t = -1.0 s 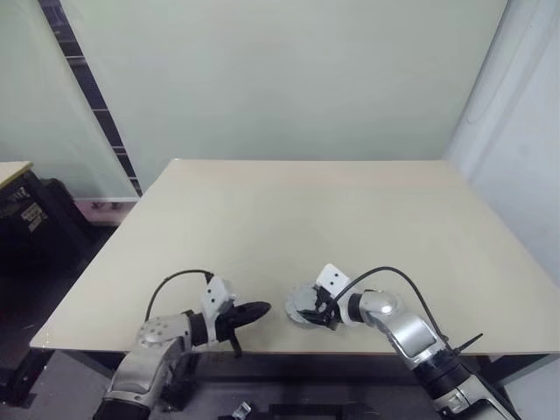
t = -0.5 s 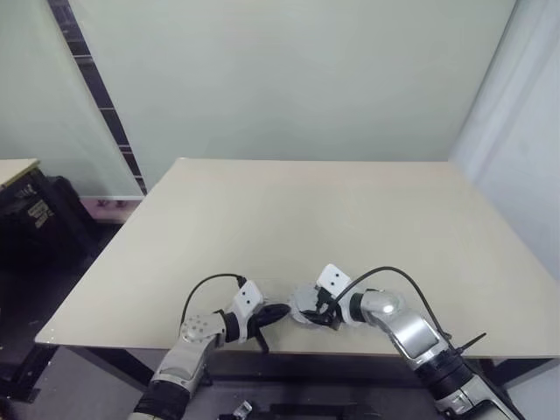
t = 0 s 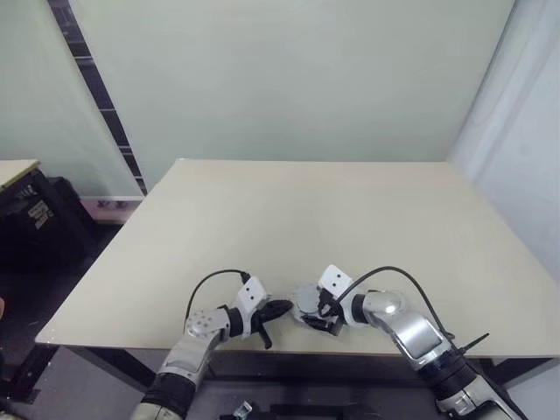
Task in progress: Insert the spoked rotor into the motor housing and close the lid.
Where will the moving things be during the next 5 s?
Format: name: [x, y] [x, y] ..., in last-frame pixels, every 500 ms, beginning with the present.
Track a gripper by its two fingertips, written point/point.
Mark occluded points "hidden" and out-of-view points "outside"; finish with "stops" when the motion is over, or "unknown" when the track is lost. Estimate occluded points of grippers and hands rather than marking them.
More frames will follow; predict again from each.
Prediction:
round grey motor housing: [312, 305] [312, 305] [312, 305] [312, 305] [307, 304] [305, 302] [298, 298] [290, 290] [283, 284] [281, 280] [278, 276]
left gripper: [292, 303]/[292, 305] [295, 303]/[295, 306] [297, 304]/[297, 306] [297, 304]/[297, 306] [292, 303]/[292, 306] [286, 300]/[291, 307] [275, 292]/[283, 303] [265, 285]/[269, 291] [262, 277]/[263, 282] [266, 272]/[267, 278] [271, 266]/[272, 275]
right gripper: [302, 317]/[318, 289] [303, 293]/[324, 275] [323, 291]/[330, 289] [312, 291]/[326, 303] [316, 294]/[323, 300] [316, 294]/[321, 299] [311, 290]/[316, 296] [304, 284]/[308, 291] [299, 278]/[302, 286] [296, 275]/[300, 283] [293, 271]/[297, 280]

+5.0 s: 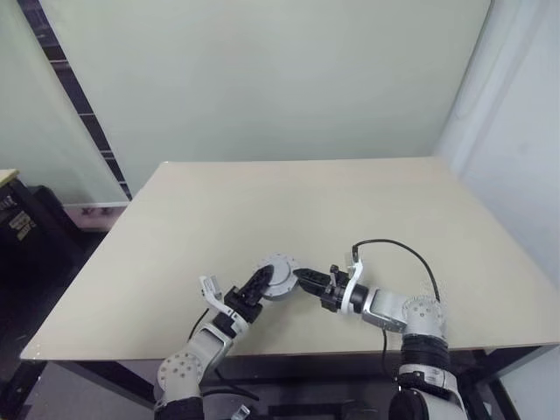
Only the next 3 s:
round grey motor housing: [278, 276] [276, 271] [246, 256] [224, 255] [214, 266] [208, 272] [208, 272]
left gripper: [271, 266]/[272, 275] [266, 260]/[268, 270] [240, 247]/[242, 256] [222, 247]/[226, 254] [206, 259]/[212, 258] [180, 267]/[211, 264] [224, 265]/[253, 279]
right gripper: [293, 271]/[297, 280] [293, 260]/[305, 275] [298, 267]/[319, 262] [284, 290]/[305, 264] [285, 292]/[305, 266] [292, 288]/[313, 264] [319, 279]/[342, 259]

